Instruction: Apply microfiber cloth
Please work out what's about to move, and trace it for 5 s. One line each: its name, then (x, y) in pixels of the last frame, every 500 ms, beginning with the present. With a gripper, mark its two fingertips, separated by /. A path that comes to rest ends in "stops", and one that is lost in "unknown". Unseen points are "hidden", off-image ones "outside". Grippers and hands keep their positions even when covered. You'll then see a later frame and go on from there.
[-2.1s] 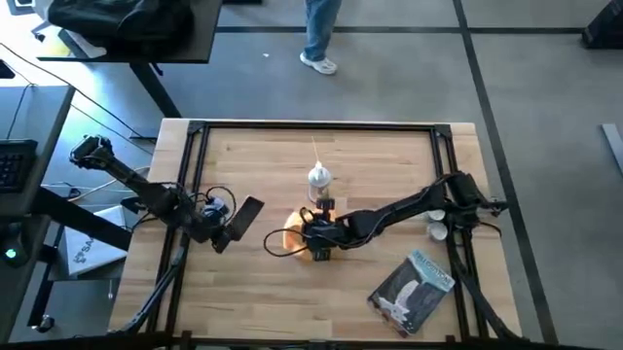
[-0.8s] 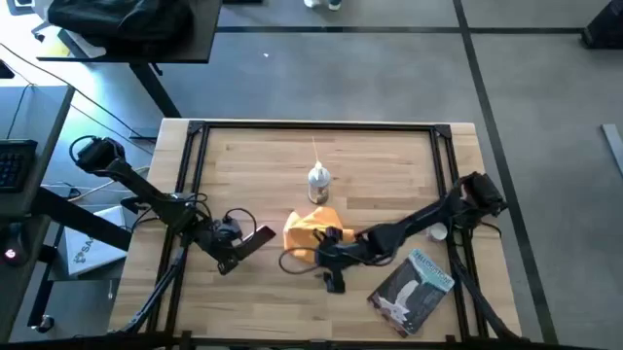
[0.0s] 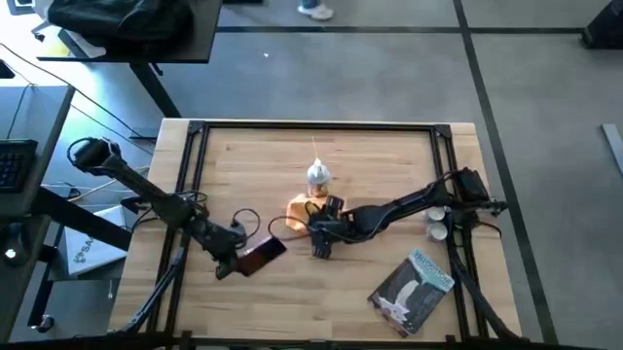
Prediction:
black smartphone: (261, 256) (275, 261) (290, 266) (312, 254) stops
left gripper: (252, 264)/(245, 254) (272, 267)/(266, 255) (291, 269)/(287, 257) (304, 264)/(295, 250) (280, 243)/(286, 223) (261, 231)/(264, 217) (247, 218)/(247, 209) (253, 207)/(253, 200) (255, 191)/(255, 187) (253, 189)/(253, 186) (252, 187)/(252, 185)
right gripper: (308, 214)/(311, 209) (311, 245)/(315, 237) (313, 277)/(320, 264) (317, 290)/(324, 269) (323, 275)/(331, 259) (352, 222)/(362, 204) (381, 181)/(392, 162) (393, 192)/(399, 177) (393, 206)/(393, 198) stops

